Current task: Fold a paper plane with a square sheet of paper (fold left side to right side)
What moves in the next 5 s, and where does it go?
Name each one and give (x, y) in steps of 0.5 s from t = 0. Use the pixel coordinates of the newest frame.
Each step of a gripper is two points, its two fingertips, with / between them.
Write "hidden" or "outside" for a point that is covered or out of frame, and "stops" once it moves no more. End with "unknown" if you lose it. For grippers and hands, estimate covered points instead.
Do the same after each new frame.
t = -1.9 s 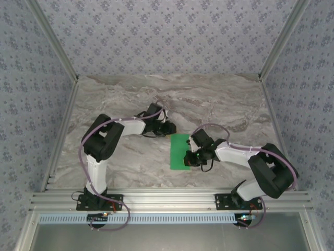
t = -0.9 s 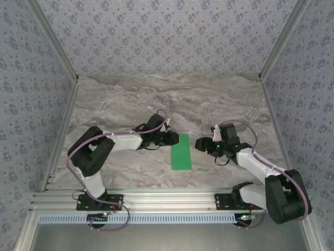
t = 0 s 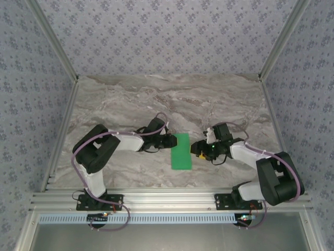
robot's left gripper: (174, 143)/(176, 143) (174, 143)/(176, 143) (171, 145)/(174, 144) (168, 148)/(177, 152) (178, 160)/(189, 169) (179, 159)/(190, 168) (181, 162)/(185, 166) (184, 164)/(184, 164) (179, 163)/(179, 163) (173, 157)/(173, 157) (171, 159)/(171, 159)
robot's right gripper: (189, 152)/(196, 155) (186, 157)/(192, 160) (183, 153)/(188, 155) (181, 144)/(184, 145) (181, 143)/(184, 145) (181, 144)/(184, 145) (181, 144)/(184, 146) (181, 144)/(184, 146) (182, 133)/(188, 136) (192, 156)/(192, 156) (190, 164)/(190, 164)

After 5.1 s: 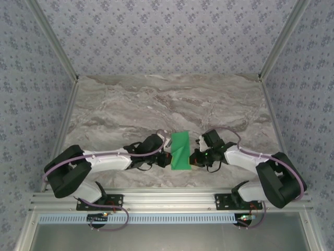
robot's right gripper: (189, 164)/(189, 164) (190, 165)/(190, 165) (190, 165)/(190, 165) (190, 165)/(190, 165) (190, 165)/(190, 165) (190, 165)/(190, 165) (190, 165)/(190, 165) (188, 159)/(188, 159) (181, 154)/(181, 154) stops

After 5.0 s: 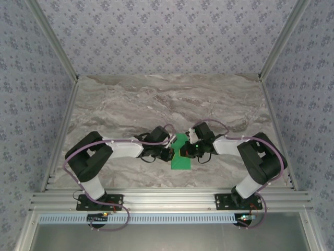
robot's left gripper: (172, 156)/(172, 156) (172, 156)/(172, 156) (172, 154)/(175, 155) (177, 165)/(179, 166) (177, 166)/(178, 166) (175, 167)/(176, 167) (172, 168)/(172, 168) (176, 163)/(177, 163) (175, 166)/(175, 166) stops

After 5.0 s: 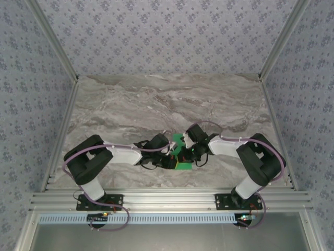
robot's left gripper: (175, 166)/(175, 166) (176, 165)/(176, 165) (177, 165)/(177, 165) (177, 164)/(177, 164) (176, 164)/(176, 164) (180, 162)/(180, 162) (177, 164)/(177, 164) (173, 168)/(173, 168) (162, 156)/(166, 156) (174, 149)/(178, 149) (175, 148)/(175, 148)
robot's right gripper: (179, 162)/(179, 162) (185, 156)/(185, 156) (195, 148)/(195, 148) (188, 152)/(188, 152) (186, 155)/(186, 155) (186, 155)/(186, 155) (186, 155)/(186, 155) (186, 155)/(186, 155) (185, 141)/(190, 142) (194, 147)/(201, 149) (190, 148)/(200, 150)

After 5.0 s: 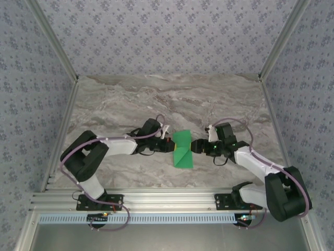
green sheet of paper: (183, 149) (182, 149) (178, 138) (171, 119) (164, 118) (163, 120) (156, 133) (150, 145) (159, 147) (165, 145) (165, 145)
robot's left gripper: (175, 148)/(175, 148) (174, 147)/(174, 147) (153, 141)/(164, 140) (147, 130)/(153, 126) (160, 128)/(162, 128) (162, 128)/(162, 128) (153, 144)/(153, 144) (147, 152)/(147, 152) (163, 151)/(167, 152) (174, 146)/(185, 148) (146, 147)/(157, 144)
robot's right gripper: (190, 148)/(200, 150) (183, 150)/(189, 152) (185, 141)/(185, 141) (178, 120)/(178, 120) (166, 123)/(166, 123) (169, 121)/(170, 121) (209, 128)/(223, 129) (225, 134)/(242, 137) (225, 138)/(242, 140) (211, 140)/(226, 142) (187, 140)/(192, 141)

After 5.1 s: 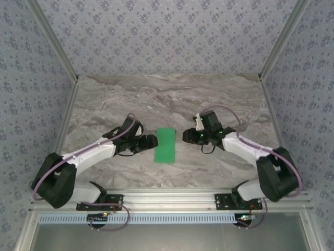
green sheet of paper: (165, 145) (165, 145) (166, 145) (167, 145) (168, 144) (168, 144) (168, 144) (168, 144) (169, 146) (171, 147) (172, 148)
robot's left gripper: (146, 148)/(157, 144) (152, 148)/(161, 143) (156, 150)/(164, 145) (161, 147)/(162, 147) (164, 147)/(164, 147) (164, 148)/(164, 148) (163, 148)/(163, 148) (151, 144)/(157, 140) (168, 133)/(170, 132) (172, 138)/(173, 138) (172, 139)/(173, 138)
robot's right gripper: (183, 138)/(187, 139) (170, 129)/(174, 129) (170, 131)/(174, 132) (174, 129)/(180, 129) (171, 166)/(181, 154) (163, 166)/(171, 154) (162, 158)/(164, 156) (167, 159)/(167, 159) (167, 159)/(167, 159) (170, 155)/(170, 155) (174, 151)/(174, 151)

